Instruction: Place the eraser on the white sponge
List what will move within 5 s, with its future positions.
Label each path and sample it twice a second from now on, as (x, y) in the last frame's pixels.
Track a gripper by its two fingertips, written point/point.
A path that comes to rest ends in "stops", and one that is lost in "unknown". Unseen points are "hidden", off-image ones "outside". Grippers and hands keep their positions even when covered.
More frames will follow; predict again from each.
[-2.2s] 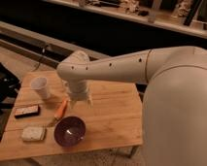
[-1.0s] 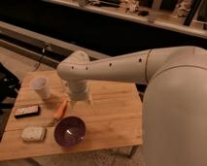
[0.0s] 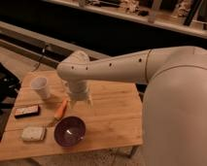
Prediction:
robot's right gripper: (72, 110)/(92, 107) (72, 110)/(92, 107) (66, 111)/(86, 105) (52, 116)/(70, 103) (47, 119)/(62, 103) (45, 121)/(54, 102) (36, 123)/(38, 104) (33, 117)/(31, 100) (26, 119)/(24, 102) (24, 119)/(23, 103) (26, 119)/(26, 103)

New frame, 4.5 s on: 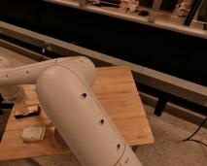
black eraser with orange label: (27, 111) (27, 111) (27, 111) (27, 111) (27, 111) (27, 111) (27, 111) (27, 112) (27, 112) (24, 111) (21, 110)
robot's right gripper: (24, 119)/(23, 103) (26, 119)/(26, 103) (26, 121)/(25, 105) (24, 122)/(22, 107) (24, 122)/(22, 107) (25, 122)/(23, 106) (26, 122)/(25, 107) (28, 122)/(27, 108) (28, 116)/(28, 112) (25, 113)/(25, 111) (22, 111)/(21, 110)

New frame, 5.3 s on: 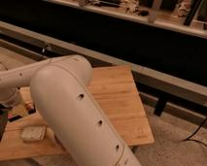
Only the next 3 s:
black eraser with orange label: (21, 112) (23, 120) (28, 126) (32, 132) (32, 135) stops
robot's right gripper: (23, 114)/(23, 113) (24, 122)/(23, 121) (30, 128)/(29, 127) (35, 139)/(32, 129) (36, 148)/(29, 128) (34, 145)/(26, 124) (34, 145)/(26, 124)

